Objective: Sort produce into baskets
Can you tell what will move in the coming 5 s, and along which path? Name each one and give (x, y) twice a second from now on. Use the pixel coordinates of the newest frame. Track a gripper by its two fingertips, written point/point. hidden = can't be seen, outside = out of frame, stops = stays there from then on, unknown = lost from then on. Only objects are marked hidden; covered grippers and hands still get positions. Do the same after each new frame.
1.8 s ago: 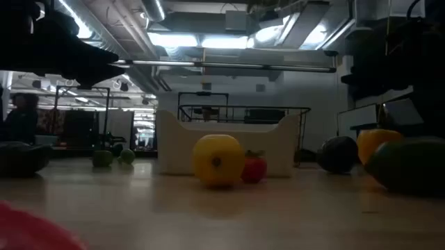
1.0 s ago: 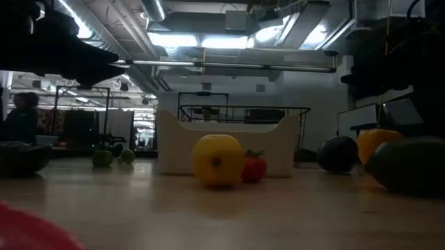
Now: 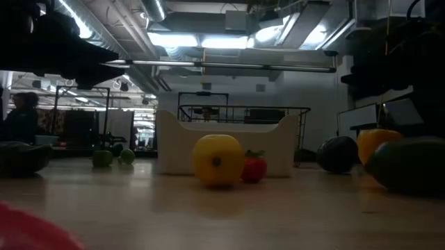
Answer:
pale green brussels sprout: (126, 157) (126, 157) (126, 157) (126, 157) (126, 157) (126, 157) (126, 157) (126, 157) (126, 157) (126, 156) (129, 146)
small green pepper: (102, 158) (102, 158) (102, 158) (102, 158) (102, 158) (102, 158) (98, 158) (95, 158) stops
robot's left gripper: (124, 72)/(118, 58) (124, 74)/(118, 57) (124, 76)/(121, 52) (132, 69)/(131, 48) (141, 94)/(143, 85) (133, 133)/(133, 132) (125, 153)/(124, 157) (125, 161)/(124, 165) (128, 161)/(128, 163) (128, 161)/(128, 162) (132, 154)/(133, 153)

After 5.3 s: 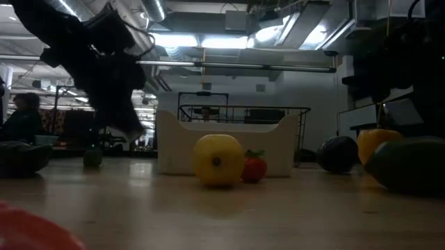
pale green brussels sprout: (134, 132) (179, 53) (233, 51) (229, 113) hidden hidden hidden hidden hidden hidden hidden
red tomato: (252, 168) (252, 168) (252, 168) (252, 168) (252, 168) (252, 168) (252, 168) (252, 168) (256, 168) (263, 167) (266, 167)
robot's left gripper: (141, 135)/(143, 129) (187, 57)/(186, 44) (242, 51)/(243, 42) (236, 114)/(239, 110) (235, 116)/(241, 107) (250, 83)/(260, 66) (221, 49)/(251, 11) (201, 96)/(249, 67) (199, 142)/(247, 120) (201, 168)/(248, 149) (207, 168)/(252, 148)

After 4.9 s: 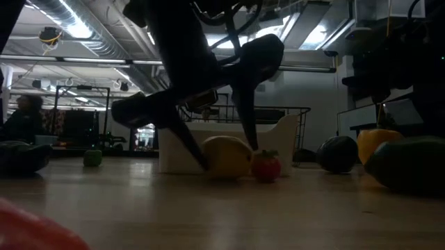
yellow lemon: (227, 158) (227, 158) (223, 158) (199, 156) (152, 154) (143, 155) (142, 155) (143, 154) (145, 155) (153, 141) (175, 108)
robot's left gripper: (208, 168)/(253, 148) (209, 161)/(254, 140) (223, 157)/(257, 135) (183, 168)/(222, 152) (123, 153)/(169, 145) (108, 135)/(152, 131) (115, 134)/(154, 133) (123, 150)/(159, 150) (129, 156)/(161, 156) (134, 153)/(161, 152) (156, 74)/(181, 59)

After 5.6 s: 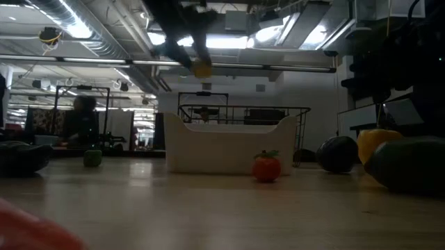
yellow lemon: (202, 68) (218, 112) hidden hidden hidden hidden hidden hidden hidden hidden hidden
robot's left gripper: (196, 72)/(209, 66) (216, 118)/(228, 114) (217, 131)/(229, 128) (216, 131)/(229, 128) (214, 131)/(231, 127) (216, 96)/(231, 89) (201, 59)/(212, 50) (181, 70)/(190, 58) (184, 71)/(192, 56) stops
robot's right gripper: (350, 68)/(342, 83) (350, 68)/(342, 83) (350, 68)/(342, 83) (350, 68)/(342, 83) (350, 66)/(341, 81) (346, 41)/(340, 58) (336, 43)/(329, 55) (338, 67)/(322, 77) (355, 117)/(325, 113) (358, 143)/(326, 132) (358, 157)/(326, 145)

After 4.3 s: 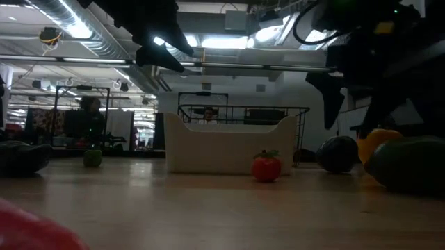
dark avocado: (337, 154) (337, 154) (337, 154) (334, 152) (314, 112) (278, 86) (262, 106) (258, 115) (259, 115) (262, 123) (263, 147)
robot's left gripper: (184, 70)/(192, 54) (184, 70)/(192, 54) (184, 70)/(192, 54) (184, 70)/(192, 54) (184, 70)/(192, 54) (184, 70)/(192, 55) (184, 71)/(191, 55) (184, 71)/(191, 55) (184, 71)/(191, 55) (183, 71)/(191, 55) (136, 96)/(148, 84)
robot's right gripper: (360, 135)/(328, 127) (358, 153)/(326, 142) (355, 156)/(328, 147) (352, 154)/(327, 145) (328, 108)/(306, 102) (288, 68)/(270, 64) (273, 100)/(256, 95) (271, 109)/(253, 102) (275, 109)/(255, 103) (278, 110)/(253, 103) (276, 111)/(251, 101)

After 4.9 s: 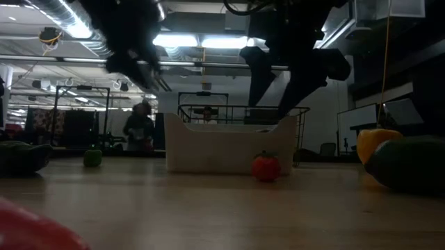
small green pepper: (92, 158) (92, 158) (92, 158) (92, 158) (92, 158) (95, 159) (103, 147) (126, 124) (196, 86) (209, 109) hidden
robot's left gripper: (149, 89)/(160, 75) (102, 111)/(121, 104) (90, 127)/(114, 126) (78, 146)/(105, 151) (85, 161)/(111, 168) (92, 163)/(108, 167) (97, 164)/(106, 166) (119, 128)/(128, 126) (204, 91)/(211, 83) (210, 114)/(218, 107) (209, 118)/(224, 104)
robot's right gripper: (278, 111)/(252, 102) (271, 101)/(251, 90) (303, 61)/(286, 60) (344, 71)/(331, 70) (364, 80)/(351, 80) (368, 93)/(358, 91) (369, 81)/(361, 81) (371, 79)/(364, 80) stops

